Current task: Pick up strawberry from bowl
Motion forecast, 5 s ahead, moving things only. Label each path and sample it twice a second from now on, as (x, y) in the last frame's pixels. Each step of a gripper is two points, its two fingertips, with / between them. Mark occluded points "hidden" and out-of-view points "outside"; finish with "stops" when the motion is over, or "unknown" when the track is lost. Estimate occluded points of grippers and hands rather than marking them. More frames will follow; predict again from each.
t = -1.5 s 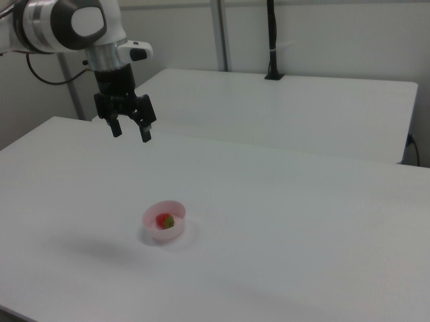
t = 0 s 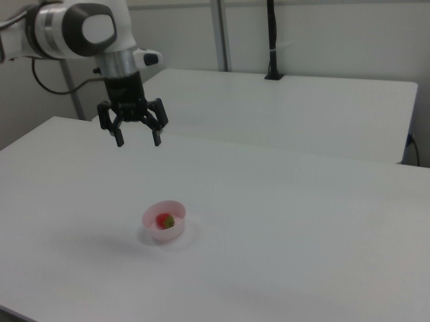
red strawberry: (165, 221) (165, 221) (165, 221) (165, 221) (165, 220) (167, 218) (172, 214) (188, 206) (205, 199) (212, 200) (216, 203)
gripper: (157, 144)/(123, 145) (170, 163)/(135, 167) (177, 191)/(148, 200) (177, 210)/(156, 218) (174, 215)/(153, 223) (174, 218)/(159, 224) (173, 211)/(158, 217) (177, 186)/(161, 190) (215, 188)/(199, 190) (219, 202)/(203, 203) (223, 204)/(208, 204)

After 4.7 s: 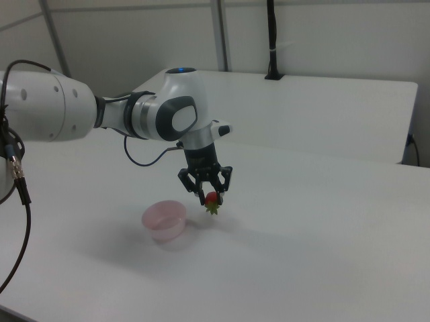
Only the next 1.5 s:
red strawberry: (212, 203) (219, 204) (223, 208) (227, 212)
gripper: (219, 203)/(204, 203) (227, 207)/(210, 208) (232, 193)/(203, 193) (181, 153)/(154, 152)

